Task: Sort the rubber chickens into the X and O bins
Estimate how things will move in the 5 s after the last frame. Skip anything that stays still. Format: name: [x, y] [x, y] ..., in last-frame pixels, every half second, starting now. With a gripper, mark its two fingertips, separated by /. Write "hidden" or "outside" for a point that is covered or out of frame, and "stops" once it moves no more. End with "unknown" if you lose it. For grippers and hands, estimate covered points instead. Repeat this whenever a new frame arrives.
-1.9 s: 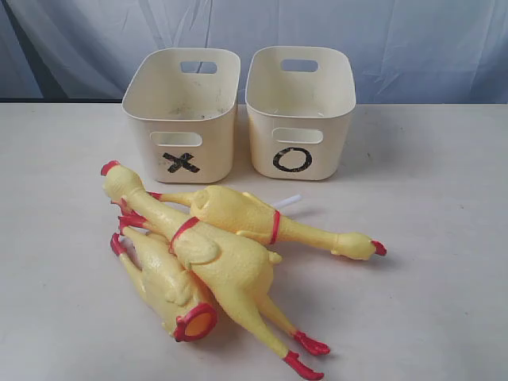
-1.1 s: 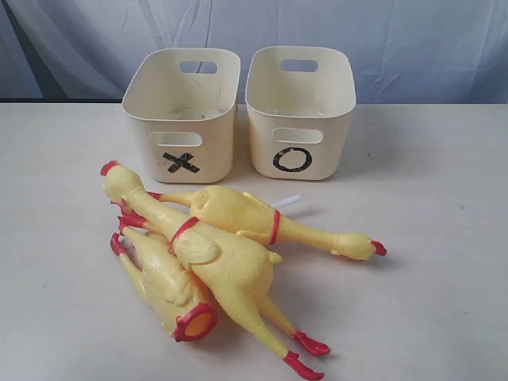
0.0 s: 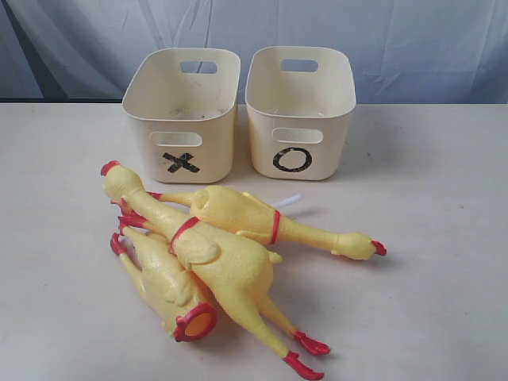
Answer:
robot's right gripper: outside outside outside outside outside outside outside outside [445, 163]/[446, 163] [369, 186]/[369, 185] [245, 177]/[246, 177]

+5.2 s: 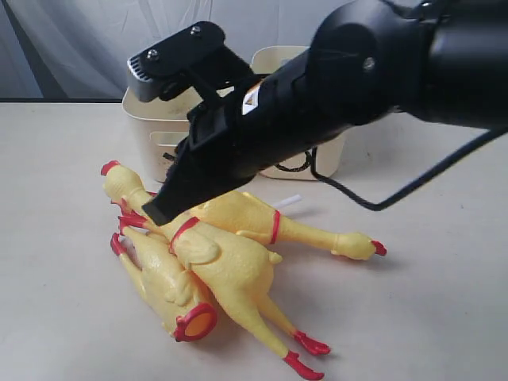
yellow rubber chicken: [216, 256] [216, 256] [216, 256] [216, 256] [217, 256] [209, 226] [222, 173] [290, 97] [403, 36] [478, 12] [461, 12]
robot's right gripper: [177, 178]/[178, 178] [122, 190]/[160, 159] [116, 207]/[152, 177] [129, 219]/[156, 193] [137, 216]/[150, 204] [122, 175]/[138, 165] [116, 79]/[136, 73] outside outside stops

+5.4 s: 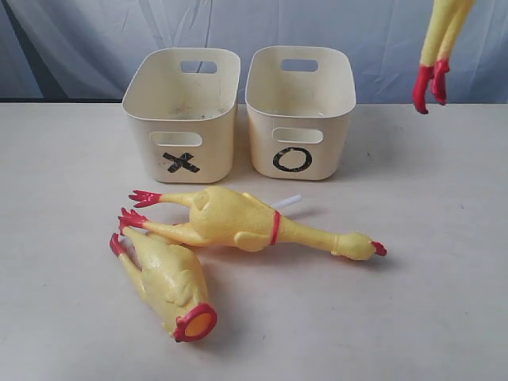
yellow rubber chicken: [448, 12] [403, 14] [363, 17] [322, 20] [310, 58] [308, 76] [307, 86] [308, 90] [308, 90] [308, 90] [302, 100]
robot's right gripper: outside outside outside outside outside outside [323, 2]/[333, 6] [323, 4]/[333, 8] [322, 4]/[334, 8] [321, 4]/[335, 8] [310, 19]/[334, 27]

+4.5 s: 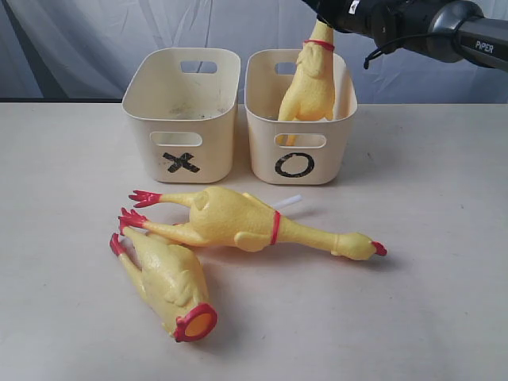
yellow rubber chicken: [308, 90] [302, 100] [298, 95] stops
robot's right gripper: [321, 4]/[335, 8] [310, 19]/[334, 27] outside/[341, 4] outside outside [374, 47]/[374, 47] [343, 144]/[343, 144] [334, 221]/[341, 184] [323, 244]/[330, 207] [318, 256]/[323, 231] [318, 253]/[320, 241]

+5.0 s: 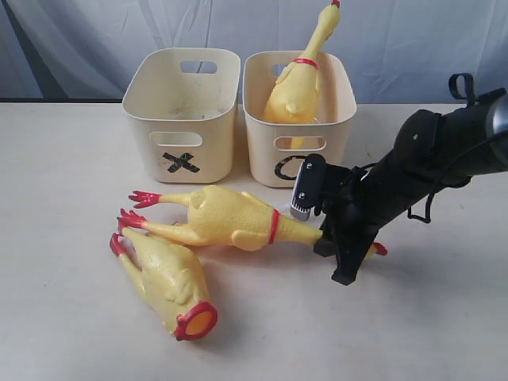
yellow rubber chicken: [244, 222] [289, 130] [335, 38] [351, 4] [349, 30] [347, 55] [335, 70] [329, 79] [329, 80] [333, 90] [335, 87]
robot's right gripper: [318, 253]/[320, 241] [326, 173]/[332, 163] [464, 28]/[471, 14] outside outside outside outside [395, 12]/[390, 3] [398, 17]/[393, 7] [401, 26]/outside [408, 16]/outside

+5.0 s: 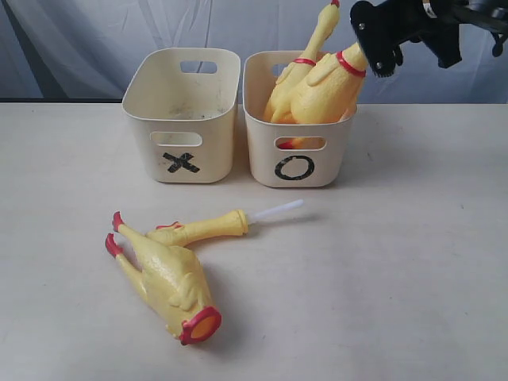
robot's right gripper: [408, 16]/outside [407, 24]/outside [427, 43]/outside [422, 58]/outside [386, 67]/[377, 9] [346, 66]/[339, 25] [327, 37]/[327, 36] [326, 84]/[326, 84] [356, 171]/[357, 171] [410, 211]/[411, 211] [450, 189]/[450, 188]

